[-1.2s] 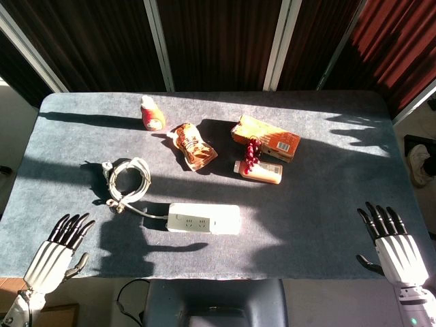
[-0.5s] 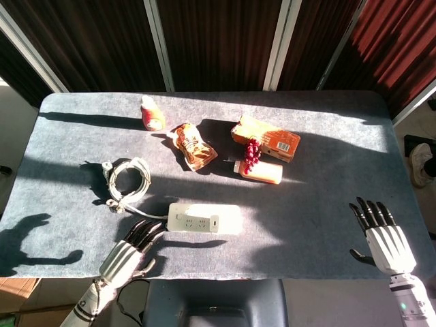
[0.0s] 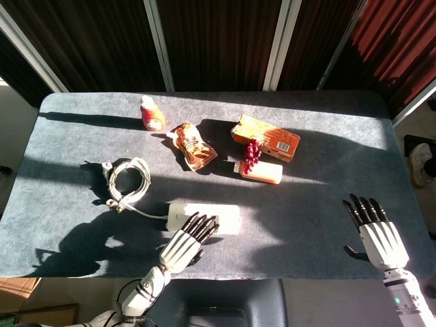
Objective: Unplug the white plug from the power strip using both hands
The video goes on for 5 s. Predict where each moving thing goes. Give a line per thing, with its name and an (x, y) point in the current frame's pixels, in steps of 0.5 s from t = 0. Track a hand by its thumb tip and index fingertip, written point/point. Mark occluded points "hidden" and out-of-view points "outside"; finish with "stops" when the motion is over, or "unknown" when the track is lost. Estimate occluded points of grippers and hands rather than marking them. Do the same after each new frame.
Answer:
white plug: (215, 223) hidden hidden hidden hidden hidden hidden hidden hidden hidden (155, 213)
left robot hand: (203, 251)/(219, 225) (212, 242)/(227, 215) (216, 238)/(231, 211) (219, 237)/(233, 211) (221, 235)/(234, 212) (223, 237)/(234, 218) (223, 237)/(233, 218) (222, 237)/(232, 220) (222, 236)/(231, 220) (205, 230)/(213, 212) (162, 217)/(165, 197)
right robot hand: (344, 247)/(343, 200) (343, 251)/(341, 203) (343, 252)/(341, 204) (344, 252)/(341, 204) (333, 251)/(327, 208) (284, 249)/(264, 226) (257, 253)/(236, 236) (250, 249)/(229, 231) (247, 250)/(225, 231) (255, 246)/(233, 225) (277, 235)/(253, 210)

